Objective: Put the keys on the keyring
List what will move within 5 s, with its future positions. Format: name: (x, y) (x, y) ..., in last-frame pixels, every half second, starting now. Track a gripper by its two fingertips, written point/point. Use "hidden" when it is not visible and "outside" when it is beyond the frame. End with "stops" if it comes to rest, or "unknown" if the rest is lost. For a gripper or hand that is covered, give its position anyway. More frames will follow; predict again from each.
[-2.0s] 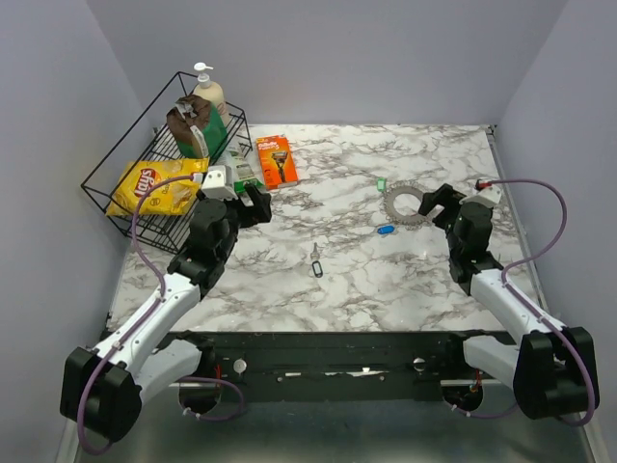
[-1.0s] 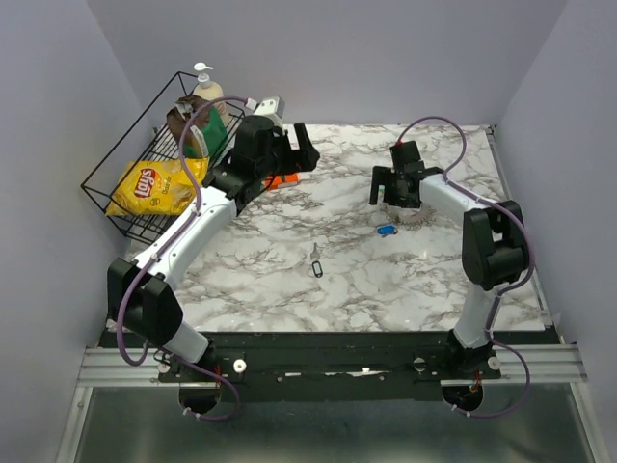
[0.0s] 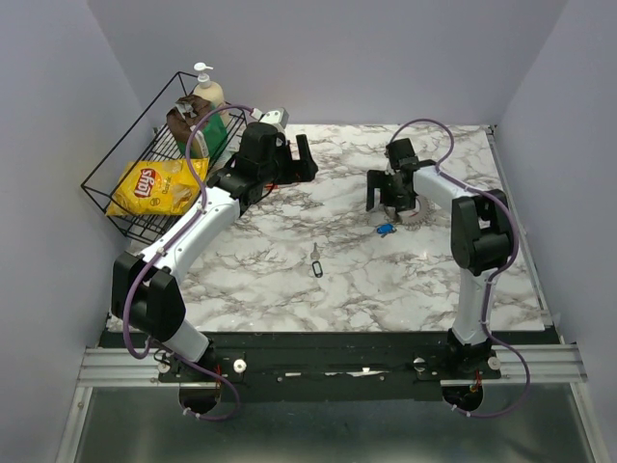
large metal keyring disc with tagged keys: (406, 206) (395, 220) (378, 235) (369, 246) (366, 251) stops
robot's left gripper: (287, 169)/(316, 167) (287, 169)/(316, 167) (287, 169)/(316, 167) (287, 169)/(316, 168) (285, 172)/(315, 171) (286, 170)/(315, 169) (286, 168)/(315, 167) (286, 167)/(315, 167) (297, 168)/(324, 169) (312, 185)/(335, 186) (300, 216)/(323, 216)
robot's right gripper: (367, 210)/(394, 212) (354, 221)/(379, 225) (337, 239)/(361, 240) (328, 251)/(352, 250) (333, 260)/(357, 258) (345, 224)/(372, 223) (360, 221)/(388, 222) (365, 224)/(393, 227) (370, 242)/(397, 244) (365, 260)/(392, 257) (354, 265)/(379, 260)

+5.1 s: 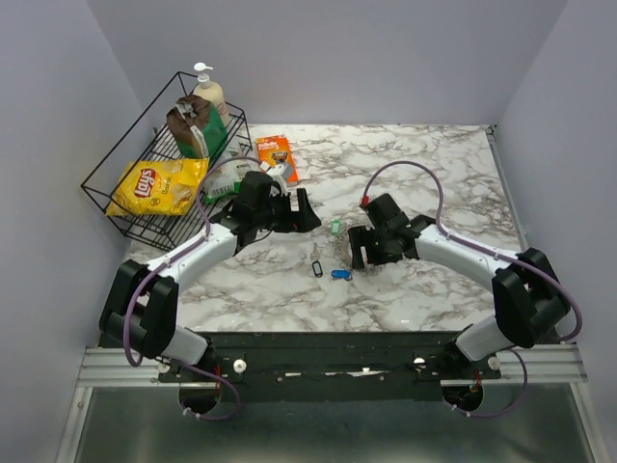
robot's left gripper: (297, 221)/(321, 222) (291, 237)/(314, 238) (289, 242)/(313, 242) (289, 244)/(313, 245) (289, 244)/(313, 245) (293, 248)/(316, 249) (321, 255)/(341, 259) (356, 266)/(370, 273) (350, 266)/(362, 275) (352, 268)/(359, 274) (354, 266)/(354, 266)
robot's right gripper: (354, 265)/(379, 261) (347, 262)/(369, 259) (345, 263)/(364, 261) (359, 266)/(376, 263) (352, 269)/(367, 266) (348, 267)/(363, 265) (355, 264)/(369, 264) (373, 259)/(387, 262) stops

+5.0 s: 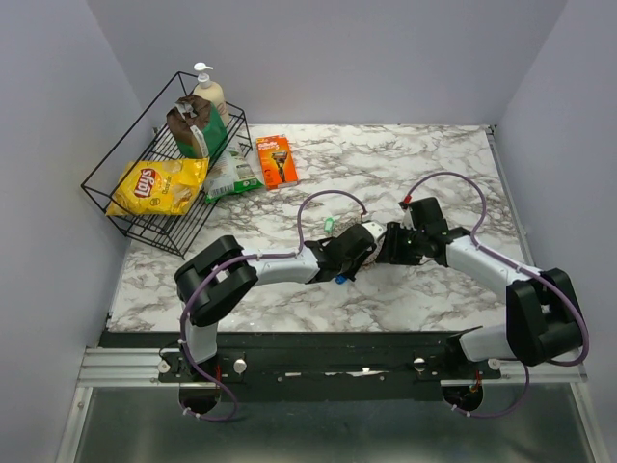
large metal keyring disc with tagged keys: (358, 245) (360, 254) (368, 273) (371, 279) stops
robot's left gripper: (354, 266)/(354, 266) (359, 271)/(359, 271) (354, 288)/(359, 299) (343, 257)/(362, 277) (335, 265)/(355, 272) (335, 269)/(354, 273) (318, 250)/(339, 253) (289, 243)/(311, 244) (289, 248)/(311, 249) stops
robot's right gripper: (377, 259)/(391, 261) (378, 254)/(391, 256) (380, 252)/(394, 254) (382, 252)/(395, 254) (381, 253)/(396, 254) (373, 261)/(388, 260) (360, 259)/(374, 258) (348, 253)/(360, 252) (348, 254)/(359, 253) (349, 253)/(357, 253) (346, 255)/(353, 254)

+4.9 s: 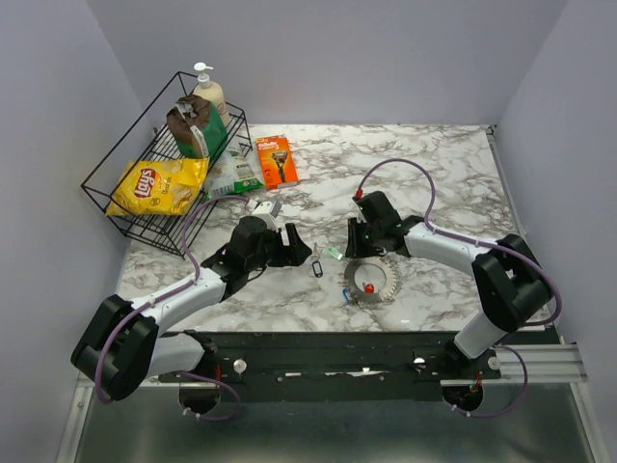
large metal keyring disc with tagged keys: (370, 279) (370, 279) (370, 279) (371, 279) (370, 274) (362, 263) (347, 255) (349, 255) (345, 272) (342, 277) (350, 280)
robot's left gripper: (289, 249)/(311, 249) (289, 249)/(311, 250) (290, 250)/(311, 251) (290, 250)/(311, 251) (289, 243)/(311, 247) (297, 237)/(316, 248) (306, 237)/(322, 252) (316, 237)/(328, 255) (326, 241)/(329, 264) (339, 250)/(338, 264) (348, 259)/(346, 272)
robot's right gripper: (346, 254)/(354, 254) (347, 257)/(352, 256) (348, 258)/(351, 258) (351, 258)/(351, 258) (351, 250)/(351, 250) (352, 238)/(352, 238) (349, 236)/(349, 236) (350, 236)/(350, 236) (345, 252)/(345, 252) (344, 259)/(344, 259) (348, 259)/(348, 259)

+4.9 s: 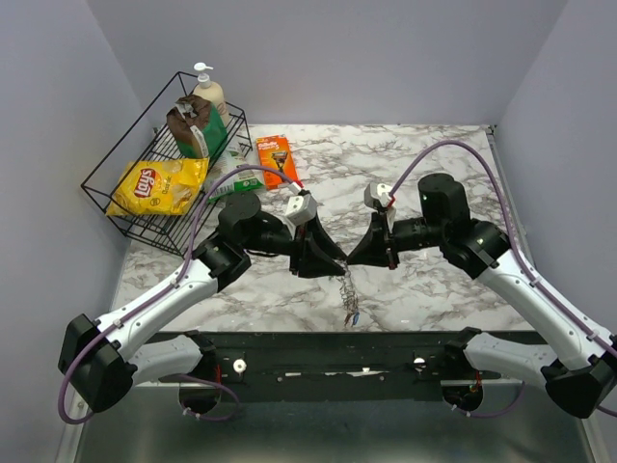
large metal keyring disc with tagged keys: (348, 285) (356, 267) (357, 258) (345, 283) (345, 282) (346, 282) (345, 274) (344, 264) (342, 267) (350, 277) (350, 272)
robot's left gripper: (347, 258)/(346, 271) (347, 262)/(346, 275) (347, 262)/(346, 275) (338, 257)/(339, 272) (330, 233)/(338, 246) (335, 231)/(343, 241) (335, 237)/(343, 244) (336, 237)/(343, 244) (339, 242)/(345, 249) (340, 247)/(344, 251) (348, 254)/(348, 254)

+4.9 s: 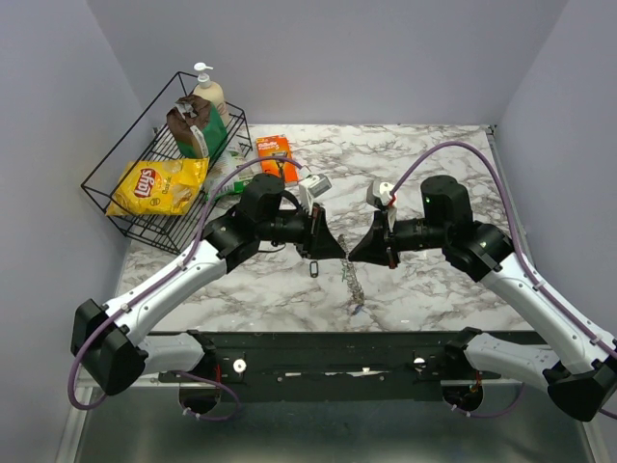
large metal keyring disc with tagged keys: (351, 271) (347, 274) (343, 277) (339, 279) (337, 279) (342, 282) (343, 286) (340, 290) (343, 290) stops
robot's left gripper: (346, 253)/(346, 254) (344, 250)/(344, 250) (340, 254)/(340, 254) (338, 253)/(338, 253) (334, 248)/(334, 248) (319, 230)/(332, 248) (322, 233)/(332, 261) (330, 234)/(338, 261) (339, 250)/(343, 277) (342, 259)/(342, 277) (345, 263)/(344, 276)
robot's right gripper: (348, 256)/(348, 256) (348, 257)/(348, 257) (347, 261)/(347, 261) (347, 261)/(347, 261) (346, 259)/(346, 259) (349, 268)/(349, 268) (350, 269)/(350, 269) (348, 271)/(348, 271) (346, 275)/(346, 275) stops

